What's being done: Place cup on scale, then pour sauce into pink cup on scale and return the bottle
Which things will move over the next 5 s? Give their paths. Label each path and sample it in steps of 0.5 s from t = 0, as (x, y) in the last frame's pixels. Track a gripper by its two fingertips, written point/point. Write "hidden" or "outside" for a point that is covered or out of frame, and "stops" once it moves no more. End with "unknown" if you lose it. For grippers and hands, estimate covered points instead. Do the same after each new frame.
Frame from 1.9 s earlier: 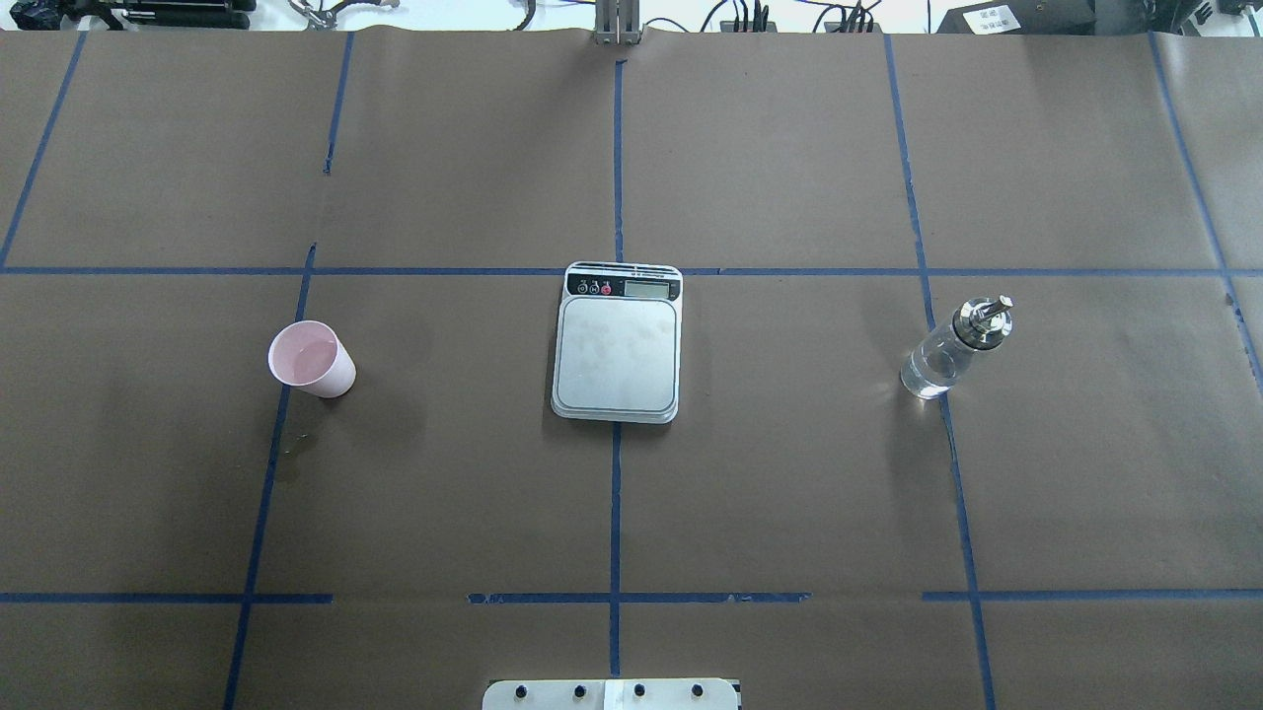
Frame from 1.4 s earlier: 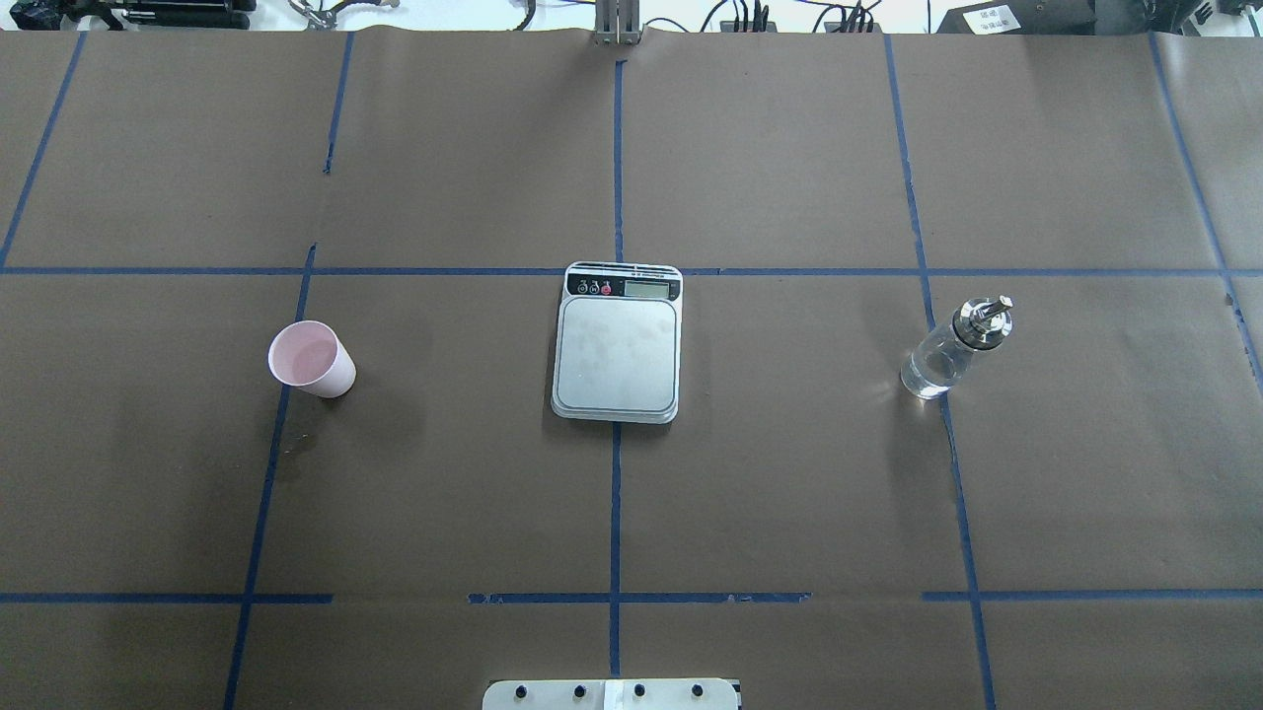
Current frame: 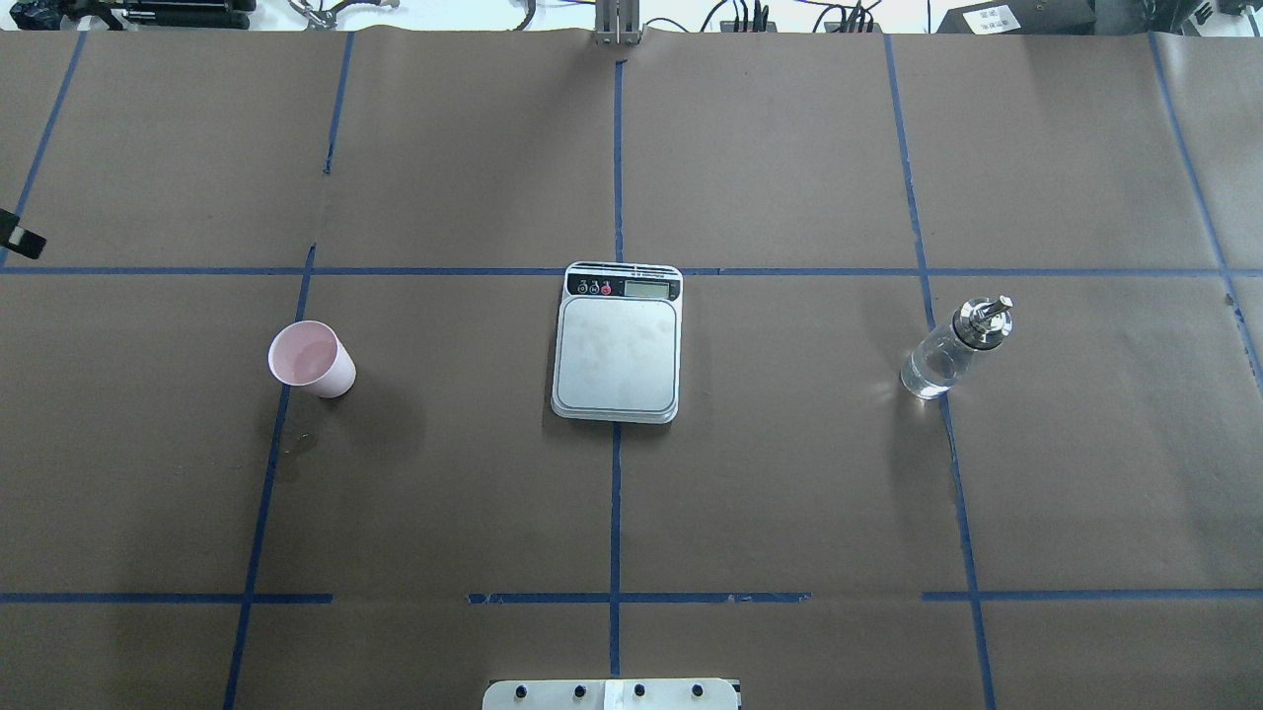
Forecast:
pink cup: (312, 359) (312, 359) (312, 359) (312, 359) (312, 359) (314, 359) (317, 359) (342, 341) (447, 317) (554, 311) (602, 319)
robot's left gripper: outside/(39, 254) (125, 300)/(200, 304) (198, 319)/(271, 324) (228, 337)/(294, 343) (246, 343)/(304, 349) (261, 355)/(303, 360) (277, 359)/(294, 361) (305, 340)/(307, 341) (418, 325)/(420, 325) (529, 318)/(532, 318) (572, 321)/(574, 321)

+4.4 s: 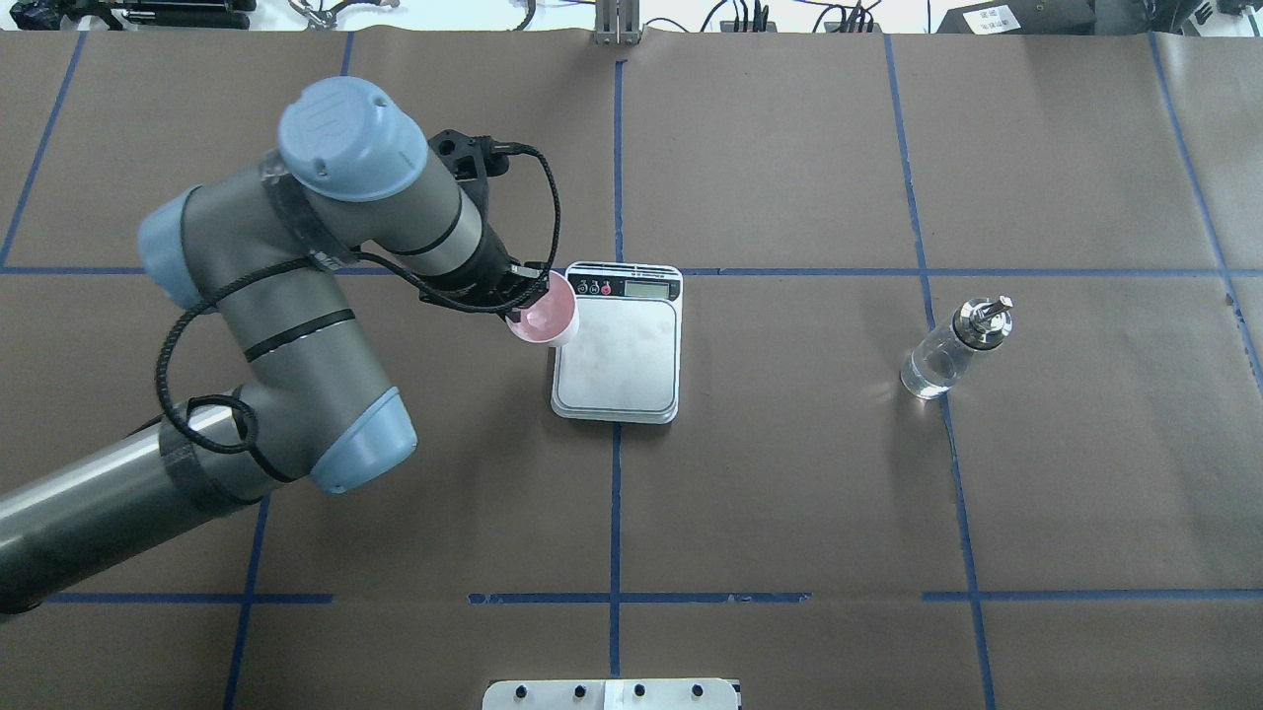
pink cup: (543, 310) (597, 319) (607, 319) stops
robot's left gripper: (510, 316)/(513, 316) (566, 323)/(568, 323) (580, 324)/(582, 324) (576, 326)/(588, 326) (567, 321)/(612, 318) (535, 304)/(601, 298) (516, 286)/(582, 278) (512, 277)/(579, 268) (509, 270)/(575, 261) (500, 258)/(566, 247) (496, 252)/(563, 241)
robot's right gripper: outside outside outside outside outside (1205, 278)/(1254, 266) (1080, 344)/(1127, 325) (1060, 393)/(1105, 369) (985, 413)/(1039, 393) (959, 412)/(1019, 401) (961, 401)/(1029, 392)

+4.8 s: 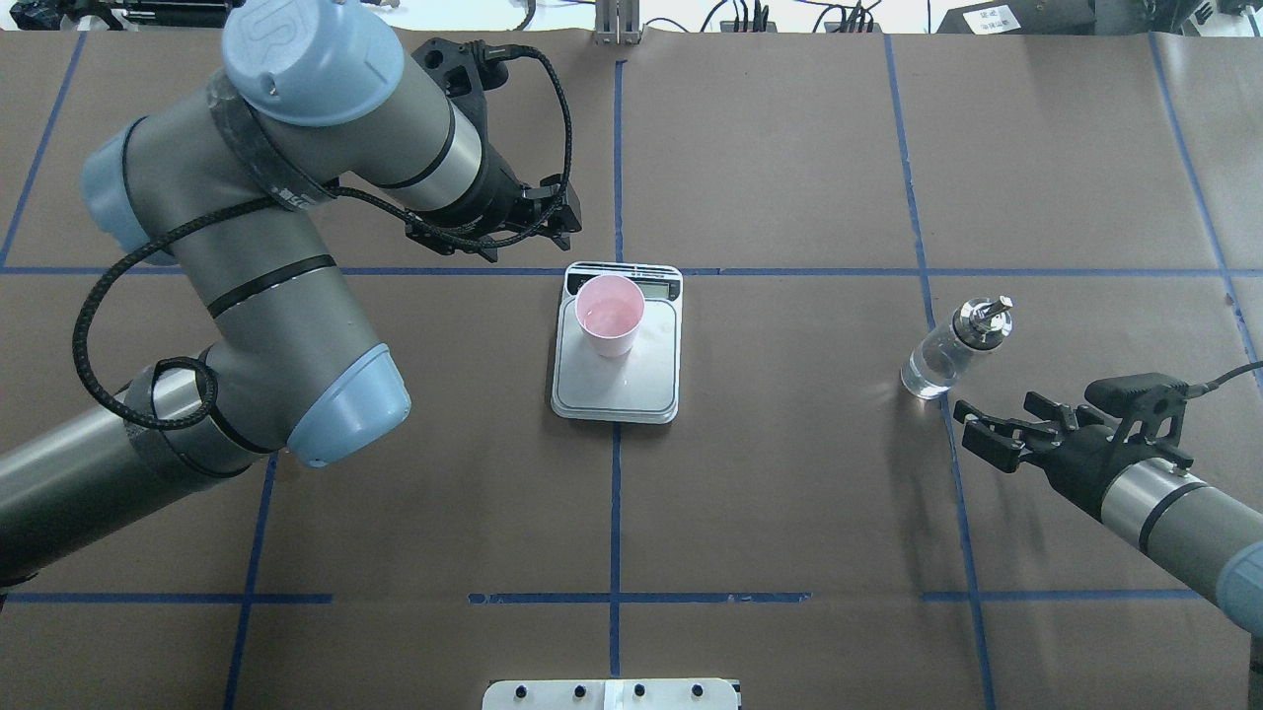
clear glass bottle with metal spout: (955, 349) (955, 349) (955, 349) (955, 349) (955, 349) (956, 348) (957, 347) (957, 347) (957, 347) (957, 339) (927, 311)
robot's right gripper: (960, 406)/(1025, 397) (944, 388)/(1015, 380) (932, 380)/(1004, 372) (918, 371)/(992, 364) (918, 366)/(992, 360) (928, 362)/(1002, 358) (919, 356)/(992, 352) (913, 350)/(985, 346) (911, 346)/(983, 342) (916, 339)/(966, 336) (899, 303)/(953, 297)

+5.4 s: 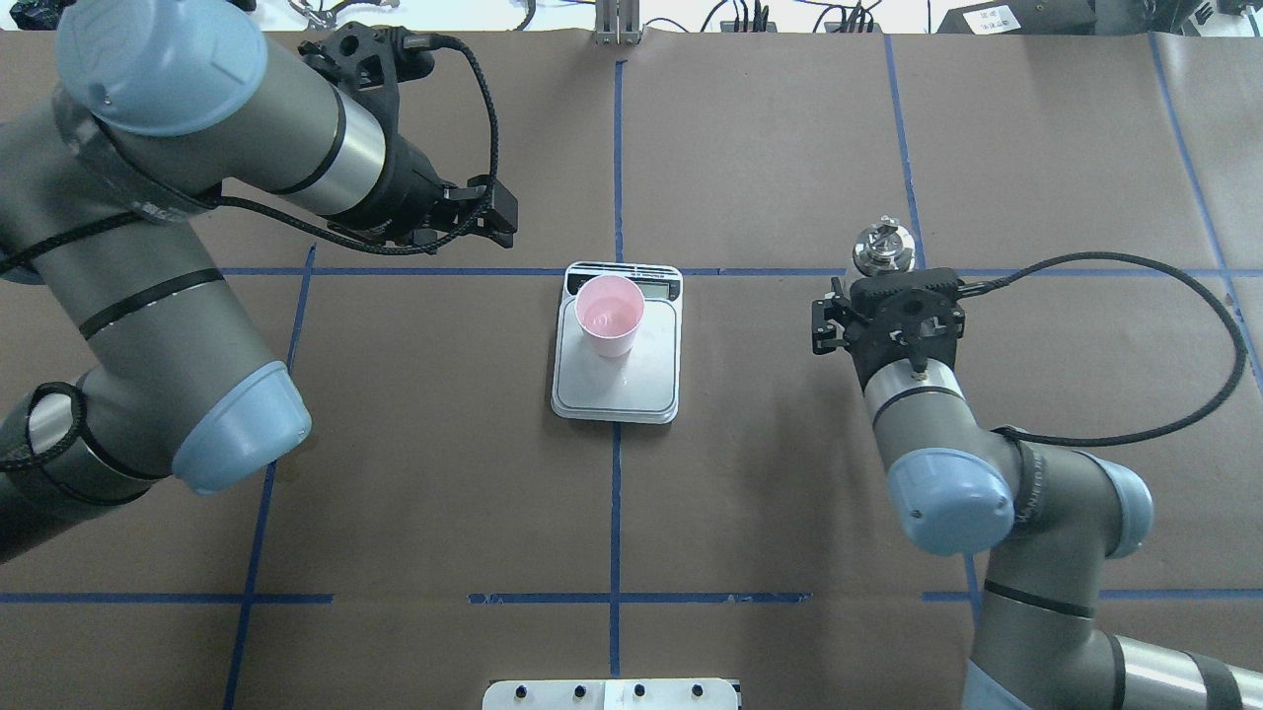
clear glass bottle with metal spout: (874, 292) (821, 287) (785, 287) (760, 282) (745, 276) (743, 267) (740, 264) (737, 268) (737, 263) (739, 258) (739, 252)
robot's left gripper: (437, 242)/(507, 236) (391, 209)/(457, 208) (379, 212)/(444, 212) (373, 216)/(438, 215) (369, 217)/(434, 216) (352, 227)/(417, 227) (344, 233)/(408, 232) stops
robot's right gripper: (841, 284)/(898, 276) (784, 290)/(839, 274) (763, 293)/(812, 266) (738, 292)/(783, 261) (738, 293)/(776, 258) (746, 281)/(781, 245) (751, 271)/(777, 233) (752, 273)/(771, 234) (757, 264)/(766, 224) (763, 258)/(765, 218) (765, 251)/(760, 211)

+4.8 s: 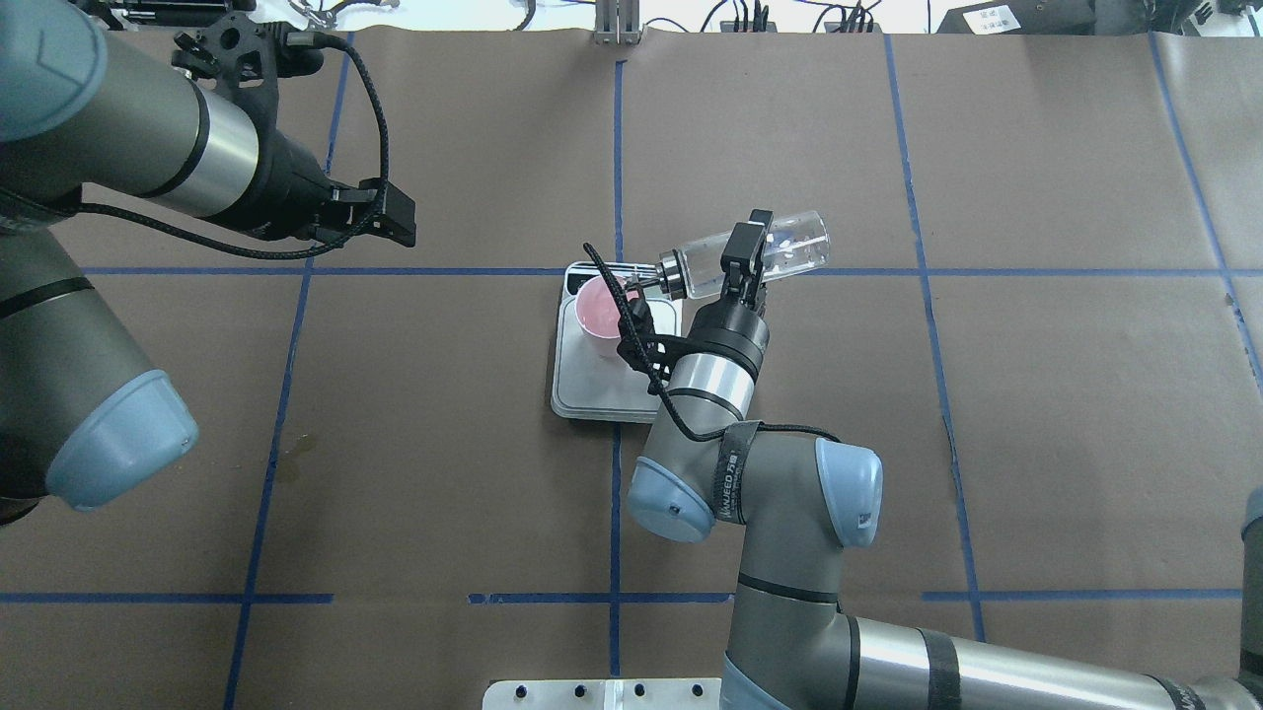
clear glass bottle with metal spout: (740, 254) (739, 247) (739, 240) (740, 232) (743, 223) (757, 238) (760, 250) (777, 268) (807, 281) (859, 283) (897, 281)
robot's right gripper: (764, 255)/(762, 215) (766, 245)/(758, 205) (769, 239)/(757, 199) (768, 230)/(755, 189) (770, 223)/(764, 181) (775, 239)/(784, 199) (752, 262)/(775, 222) (725, 271)/(764, 236) (770, 273)/(820, 249) (819, 274)/(872, 262) (873, 286)/(926, 279)

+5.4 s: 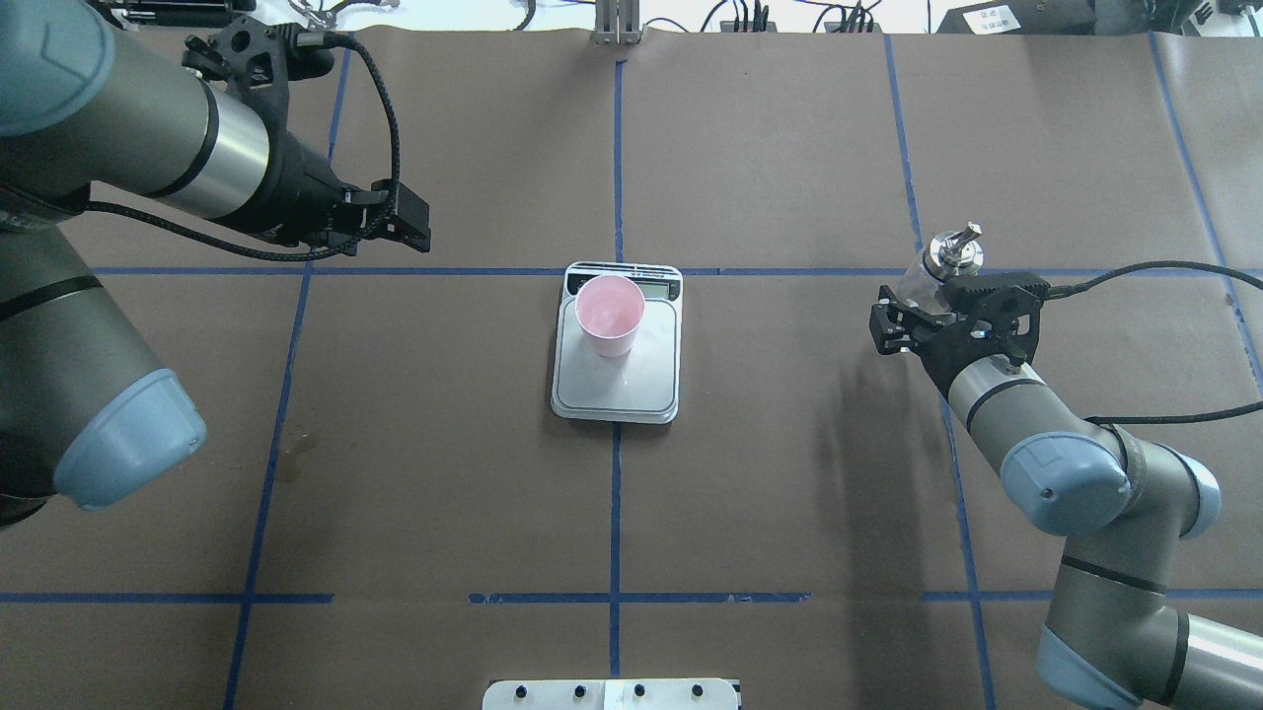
clear glass bottle with metal spout: (929, 286) (934, 289) (939, 293) (943, 296) (941, 306) stops
robot's left gripper: (358, 245)/(425, 242) (358, 245)/(426, 242) (358, 245)/(425, 241) (358, 245)/(425, 241) (358, 245)/(426, 242) (358, 245)/(426, 241) (358, 245)/(425, 241) (358, 245)/(425, 241) (357, 245)/(425, 241) (354, 244)/(421, 241) (329, 217)/(395, 224)
robot's right gripper: (886, 291)/(937, 286) (897, 290)/(948, 288) (901, 290)/(952, 290) (903, 295)/(953, 295) (903, 301)/(953, 300) (898, 309)/(969, 308) (900, 319)/(972, 317) (917, 348)/(991, 343) (941, 372)/(1017, 365) (985, 393)/(1061, 384) (1081, 353)/(1158, 344)

